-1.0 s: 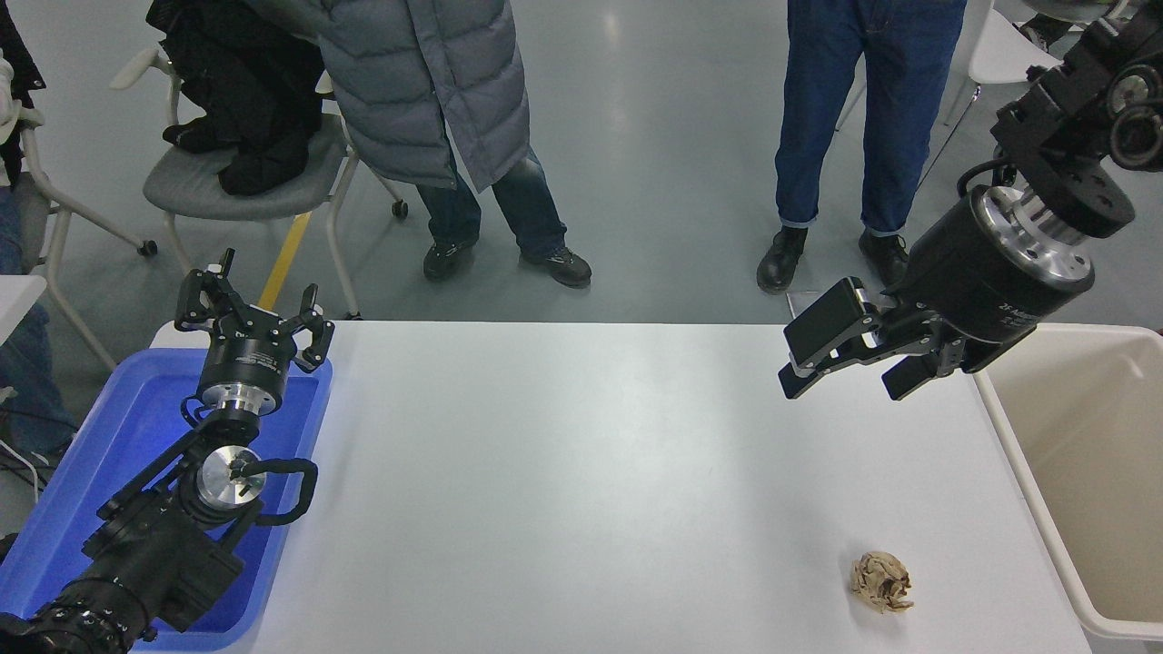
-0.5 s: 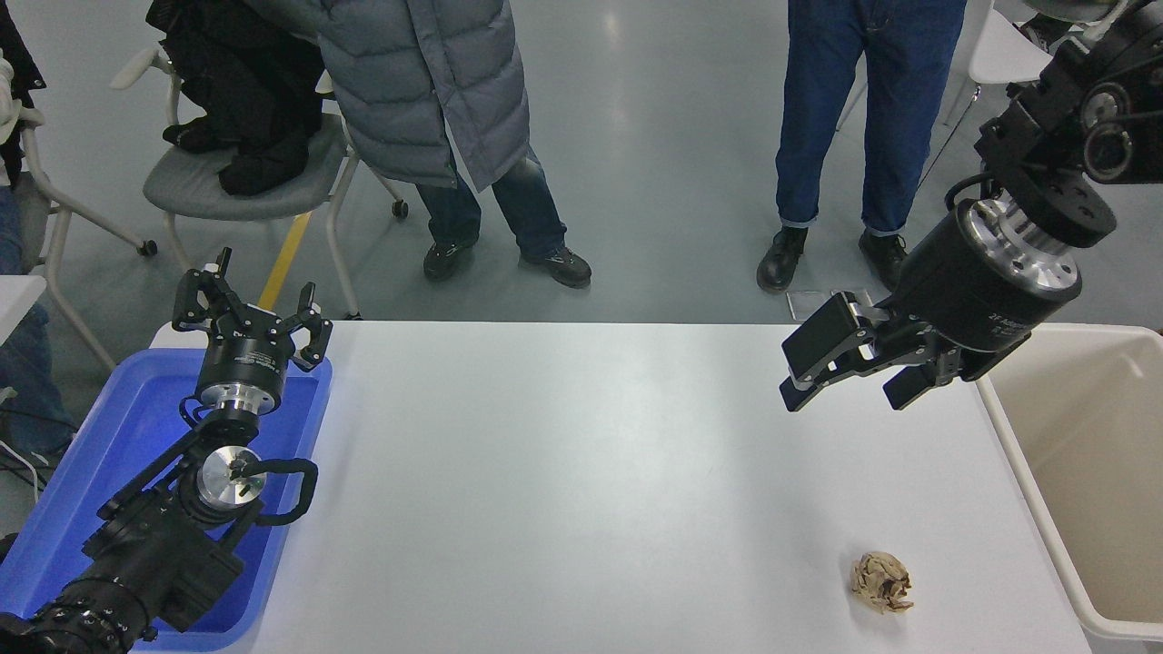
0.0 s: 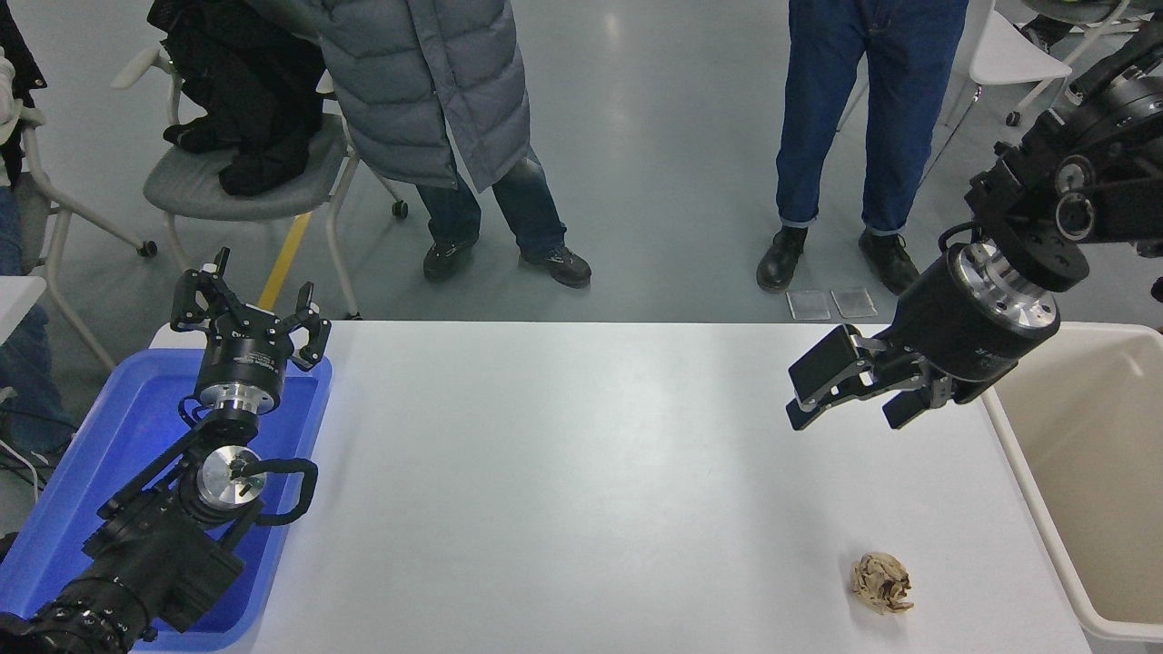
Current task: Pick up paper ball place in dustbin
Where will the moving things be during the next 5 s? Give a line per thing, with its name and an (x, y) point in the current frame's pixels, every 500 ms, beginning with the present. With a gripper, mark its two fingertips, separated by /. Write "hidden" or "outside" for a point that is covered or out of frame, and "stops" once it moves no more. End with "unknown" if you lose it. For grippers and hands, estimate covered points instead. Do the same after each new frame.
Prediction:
crumpled brown paper ball: (881, 581) (881, 581) (881, 581) (881, 581) (883, 584) (892, 594) (906, 575) (1004, 476) (1056, 421) hidden (1161, 438)
robot's right gripper: (801, 421)/(889, 420) (822, 486)/(900, 483) (850, 537)/(918, 532) (877, 574)/(943, 565) (875, 587)/(931, 578) (893, 589)/(893, 589) (917, 571)/(917, 571) (1014, 473)/(1014, 473) (1074, 417)/(1074, 417) outside outside

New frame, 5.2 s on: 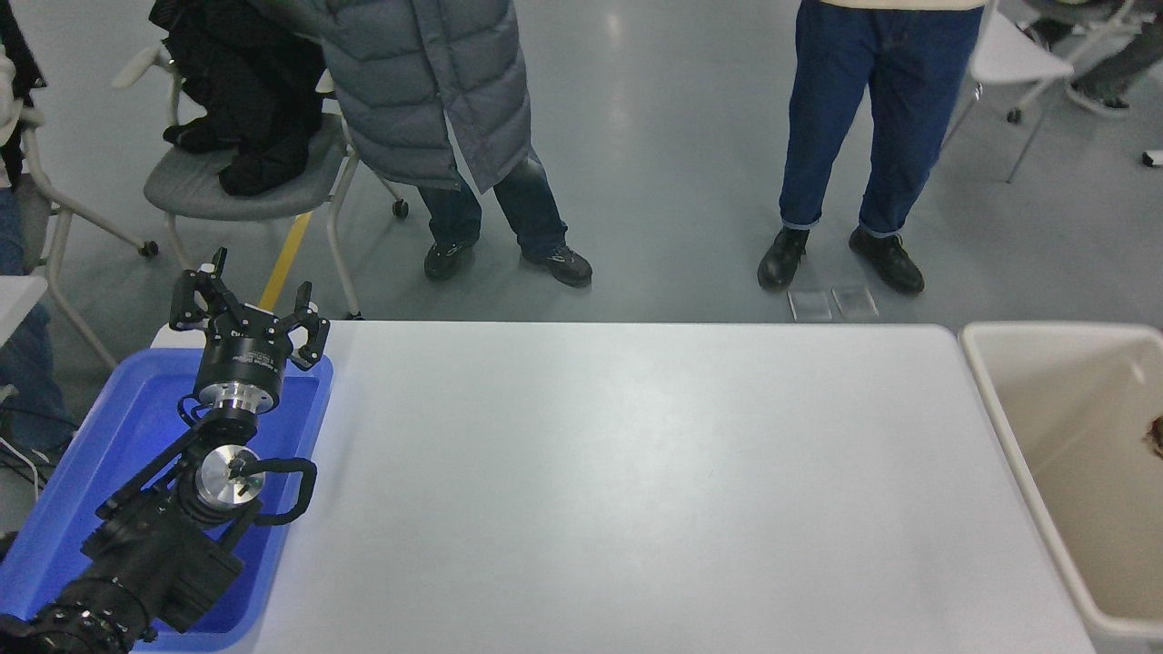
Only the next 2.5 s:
crumpled brown paper ball: (1161, 438) (1118, 464) (1072, 492) hidden hidden hidden
robot's right gripper: outside (1109, 461)/(1158, 460) (1086, 461)/outside (1060, 428)/(1144, 434) (911, 255)/(938, 307) (883, 165)/(832, 231)

